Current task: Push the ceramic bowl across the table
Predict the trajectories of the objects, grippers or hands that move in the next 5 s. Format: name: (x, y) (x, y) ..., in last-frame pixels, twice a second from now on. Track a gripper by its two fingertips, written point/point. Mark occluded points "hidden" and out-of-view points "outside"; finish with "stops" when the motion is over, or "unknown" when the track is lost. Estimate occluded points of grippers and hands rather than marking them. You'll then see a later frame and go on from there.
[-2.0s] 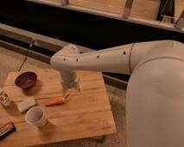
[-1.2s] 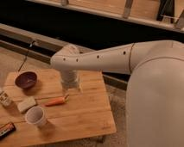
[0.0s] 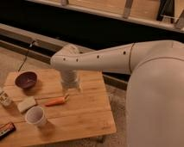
robot's right gripper: (65, 95)/(83, 94) (65, 95)/(83, 94) (65, 95)/(83, 94) (65, 95)/(83, 94) (65, 95)/(83, 94) (65, 96)/(83, 94) (65, 96)/(83, 93) (54, 97)/(72, 89) (44, 96)/(61, 88) (33, 95)/(51, 88) (29, 94)/(47, 89)

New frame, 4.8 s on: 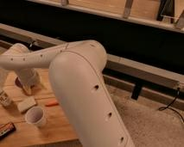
robot's right gripper: (31, 94)/(49, 89) (27, 96)/(45, 90) (24, 99)/(42, 92) (24, 100)/(41, 92) (24, 100)/(40, 91) (23, 99)/(38, 91) (22, 97)/(38, 90) (22, 97)/(37, 89) (23, 97)/(37, 89) (21, 95)/(36, 88) (24, 96)/(38, 88)

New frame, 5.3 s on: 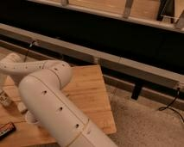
dark purple ceramic bowl: hidden hidden hidden hidden hidden hidden hidden (26, 80) (26, 80) (23, 79) (20, 77)
robot's right gripper: (25, 96)/(39, 88) (24, 96)/(38, 88) (23, 95)/(37, 87) (23, 94)/(37, 86) (23, 94)/(37, 86) (22, 93)/(36, 86) (23, 92)/(37, 85) (24, 92)/(38, 84) (24, 92)/(38, 84) (22, 91)/(36, 84) (16, 89)/(30, 81)

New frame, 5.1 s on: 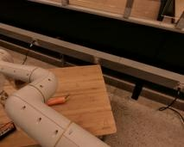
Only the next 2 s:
robot's right gripper: (14, 86)/(28, 78) (7, 60)/(22, 55) (18, 54)/(33, 48) (27, 74)/(42, 65) (25, 87)/(41, 76)

